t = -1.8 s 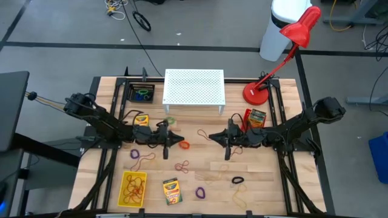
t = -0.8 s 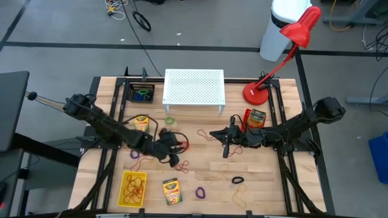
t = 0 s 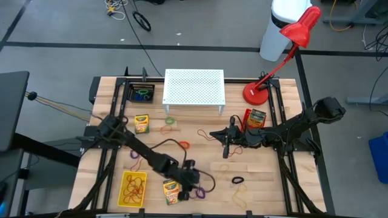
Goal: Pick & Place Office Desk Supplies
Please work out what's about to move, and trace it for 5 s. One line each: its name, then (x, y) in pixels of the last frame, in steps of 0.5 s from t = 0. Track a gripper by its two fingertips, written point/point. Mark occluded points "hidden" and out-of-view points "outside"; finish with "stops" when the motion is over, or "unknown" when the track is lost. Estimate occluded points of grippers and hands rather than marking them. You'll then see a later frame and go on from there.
robot's left gripper: (199, 182)/(198, 188) (196, 186)/(196, 192) (197, 188)/(198, 194) (197, 186)/(198, 189) (200, 184)/(200, 186) (202, 182)/(203, 188) (197, 174)/(197, 174) (165, 138)/(165, 138) (136, 96)/(136, 96) (133, 88)/(134, 89) (132, 88)/(135, 91)

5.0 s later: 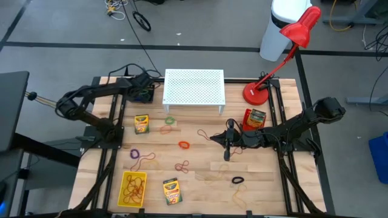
yellow rubber band: (218, 174) (218, 174) (218, 174) (218, 174) (218, 174) (217, 173) (214, 170) (211, 166) (205, 158) (203, 155) (200, 153)
robot's left gripper: (132, 88)/(135, 91) (144, 91)/(145, 92) (165, 115)/(165, 116) (167, 124)/(167, 124) (167, 123)/(167, 123) (167, 124)/(167, 125) (174, 130)/(174, 130) (183, 134)/(182, 138) (196, 140)/(196, 146) (201, 145)/(200, 150) (201, 147)/(201, 147)
robot's right gripper: (210, 138)/(210, 138) (211, 139)/(211, 138) (211, 139)/(211, 138) (208, 134)/(208, 133) (221, 150)/(221, 149) (227, 168)/(228, 162) (224, 165)/(225, 163) (217, 159)/(217, 158) (202, 143)/(202, 143) (199, 142)/(199, 142) (196, 143)/(196, 142)

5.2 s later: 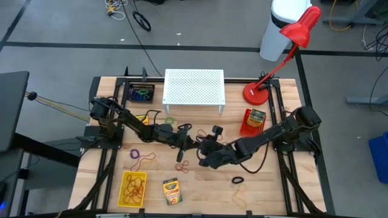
yellow rubber band: (199, 153) (195, 151) (182, 156) (157, 171) (137, 182) (134, 187) stops
robot's left gripper: (200, 146)/(200, 146) (197, 141)/(197, 141) (182, 147)/(182, 147) (154, 167)/(154, 167) (139, 179)/(139, 179) (135, 184)/(135, 185) (131, 186)/(132, 190) (127, 189)/(127, 193) (145, 187)/(145, 187) (171, 169)/(171, 170) (178, 133)/(177, 133)
robot's right gripper: (196, 141)/(198, 137) (208, 136)/(210, 133) stops

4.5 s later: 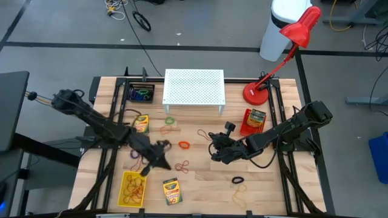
robot's left gripper: (171, 169)/(171, 170) (178, 133)/(177, 133) (179, 127)/(179, 128) stops
robot's right gripper: (210, 135)/(210, 135) (210, 135)/(210, 135) (209, 135)/(210, 135) (205, 144)/(205, 144) (219, 158)/(219, 157) (225, 164)/(226, 161) (226, 159)/(228, 155) (226, 155)/(231, 148) (229, 153)/(233, 147) (228, 154)/(231, 150) (222, 150)/(222, 150)

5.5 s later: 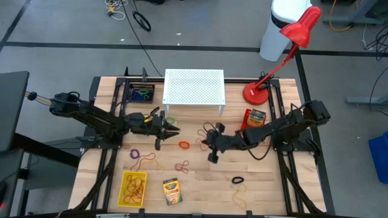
red rubber band: (202, 144) (193, 143) (191, 145) (190, 144) (182, 144) (160, 165) (148, 178) (145, 181) (144, 183) (144, 183) hidden
robot's left gripper: (180, 129)/(179, 133) (191, 130)/(191, 137) (195, 140)/(195, 143) (194, 139)/(194, 139) (187, 136)/(187, 136) (159, 160)/(159, 161) (133, 179)/(133, 179) (127, 180)/(127, 180) (118, 185)/(118, 185) (135, 181)/(135, 185) (152, 179)/(152, 183)
robot's right gripper: (202, 141)/(202, 141) (193, 140)/(193, 139) (194, 141)/(194, 140) (195, 136)/(196, 132) (199, 134)/(200, 130) (203, 130)/(204, 129) stops

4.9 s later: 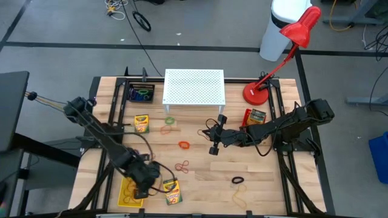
yellow rubber band: (133, 189) (133, 189) (133, 189) (133, 189) (132, 189) (132, 188) (132, 188) (129, 188) (127, 188) stops
yellow plastic bin: (132, 189) (132, 189) (132, 189) (132, 189) (132, 189) (131, 188) (131, 188) (129, 188) (126, 188) stops
robot's left gripper: (150, 180)/(150, 184) (156, 178)/(156, 185) (153, 175)/(151, 184) (155, 177)/(152, 187) (151, 176)/(149, 184) (151, 184)/(151, 185) (151, 179)/(149, 184) (147, 180)/(144, 186) (145, 181)/(145, 182) (145, 179)/(143, 184) (140, 176)/(139, 178)

